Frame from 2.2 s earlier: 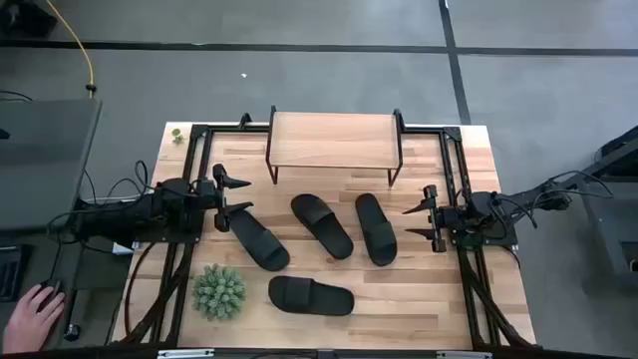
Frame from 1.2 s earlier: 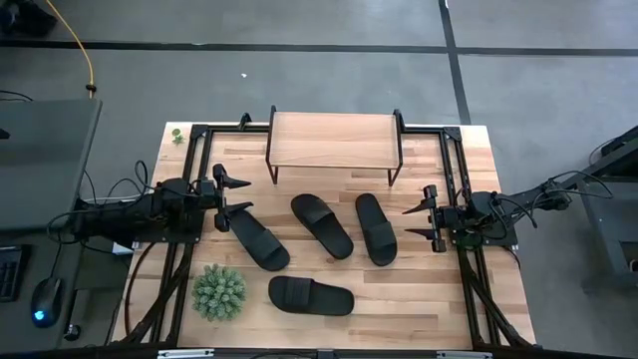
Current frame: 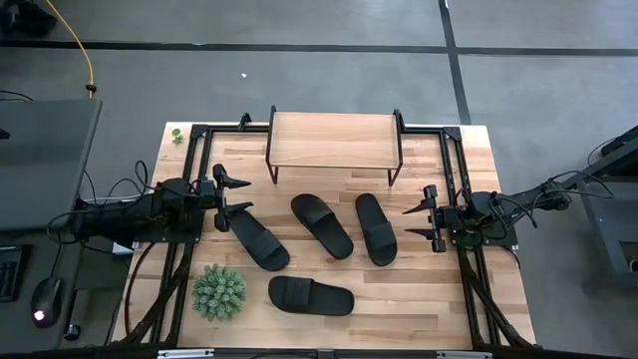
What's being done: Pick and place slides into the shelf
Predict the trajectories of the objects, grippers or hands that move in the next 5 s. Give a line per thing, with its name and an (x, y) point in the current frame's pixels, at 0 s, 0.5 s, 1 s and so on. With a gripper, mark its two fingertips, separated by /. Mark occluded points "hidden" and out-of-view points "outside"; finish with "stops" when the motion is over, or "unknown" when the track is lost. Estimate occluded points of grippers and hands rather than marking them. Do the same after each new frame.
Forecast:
robot's left gripper: (251, 185)/(252, 203) (251, 185)/(252, 203) (251, 185)/(252, 203) (251, 185)/(252, 203) (251, 185)/(252, 203) (251, 185)/(252, 203) (251, 184)/(252, 202) (251, 184)/(252, 201) (251, 184)/(252, 200) (249, 179)/(250, 195) (239, 169)/(240, 187)

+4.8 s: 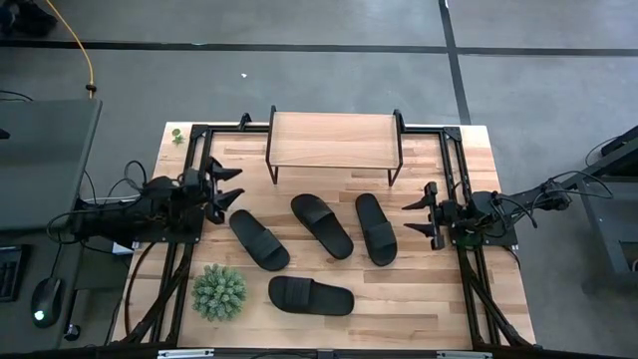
robot's left gripper: (242, 171)/(243, 188) (239, 169)/(239, 186) (238, 169)/(238, 186) (238, 166)/(238, 184) (255, 170)/(254, 186) stops
robot's right gripper: (403, 224)/(401, 209) (402, 219)/(402, 204) (407, 207)/(409, 192) (401, 199)/(404, 183) (384, 197)/(387, 179) (369, 211)/(370, 195) (357, 214)/(358, 201) (344, 220)/(342, 207) (334, 222)/(331, 209) (323, 226)/(320, 215) (321, 218)/(320, 206)

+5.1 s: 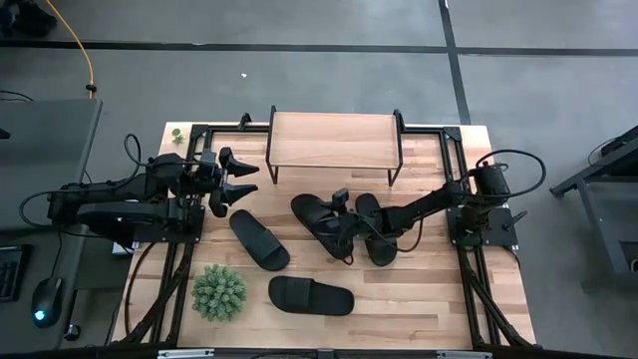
black slide sandal: (322, 226) (322, 226) (321, 226) (321, 226) (323, 227) (323, 217) (318, 226) (327, 177) (337, 128) (349, 103) (357, 108)
robot's left gripper: (260, 170)/(258, 186) (259, 169)/(258, 185) (259, 169)/(258, 185) (259, 169)/(258, 185) (259, 169)/(258, 185) (259, 169)/(259, 185) (260, 170)/(259, 186) (260, 172)/(258, 188) (246, 143)/(247, 163) (243, 121)/(245, 136) (289, 127)/(294, 144)
robot's right gripper: (321, 218)/(320, 205) (320, 215)/(319, 203) (318, 213)/(318, 202) (318, 211)/(318, 208) (319, 210)/(319, 209) (317, 202)/(317, 201) (315, 205)/(315, 205) (330, 159)/(330, 159) (343, 100)/(343, 100) (358, 76)/(358, 76) (369, 89)/(369, 89)

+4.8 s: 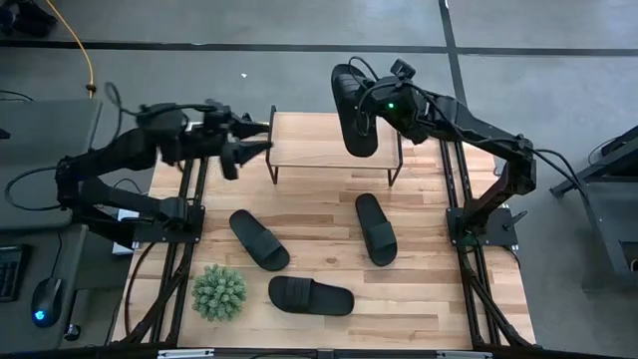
black slide sandal: (354, 110) (361, 107) (363, 106) (361, 110) (359, 116) (357, 126) (373, 127) (385, 134) (387, 135) (382, 134) (382, 134)
robot's left gripper: (271, 128)/(275, 143) (296, 116)/(302, 133) (288, 96)/(294, 108) (288, 94)/(293, 107) stops
robot's right gripper: (364, 86)/(364, 85) (372, 87)/(372, 87) (373, 84)/(373, 84) (364, 91)/(364, 91) (364, 95)/(364, 95) (361, 105)/(361, 105) (379, 102)/(379, 102) (399, 104)/(399, 104) (395, 113)/(395, 113) (390, 114)/(390, 114) (387, 112)/(387, 112)

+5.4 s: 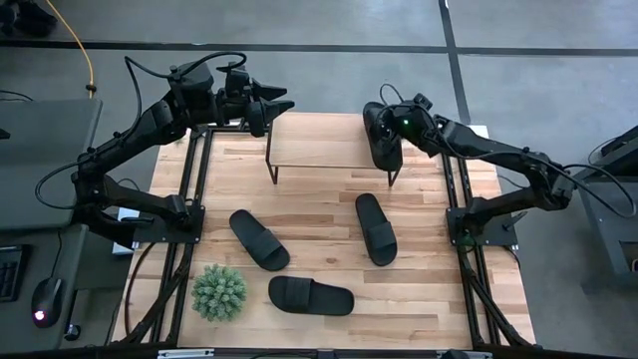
robot's left gripper: (287, 92)/(293, 103) (287, 92)/(293, 103) (287, 92)/(293, 103) (287, 92)/(293, 103) (287, 92)/(293, 103) (287, 92)/(293, 103) (286, 94)/(293, 105) (287, 114)/(291, 125) (285, 141)/(286, 149) (284, 151)/(284, 157) (290, 174)/(290, 183)
robot's right gripper: (388, 117)/(388, 117) (388, 113)/(388, 113) (384, 116)/(384, 116) (390, 118)/(390, 118) (387, 125)/(389, 121) (383, 131)/(389, 121) (386, 135)/(394, 124) (377, 154)/(384, 144) (372, 175)/(376, 165) (372, 196)/(373, 185) (372, 209)/(372, 196)

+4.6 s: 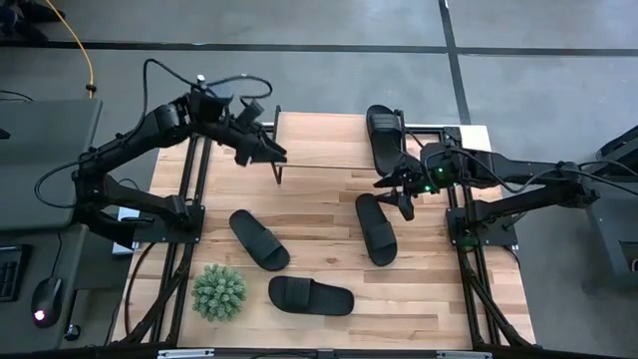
robot's left gripper: (286, 156)/(286, 162) (290, 177)/(291, 185) (283, 197)/(284, 209) (270, 210)/(273, 222) (276, 243)/(280, 253) (273, 268)/(278, 277) (275, 268)/(281, 273) (279, 271)/(285, 274) (279, 278)/(285, 281) (279, 278)/(286, 280) (283, 286)/(290, 289)
robot's right gripper: (372, 200)/(372, 188) (371, 209)/(371, 196) (363, 213)/(365, 200) (359, 220)/(360, 207) (356, 217)/(357, 204) stops

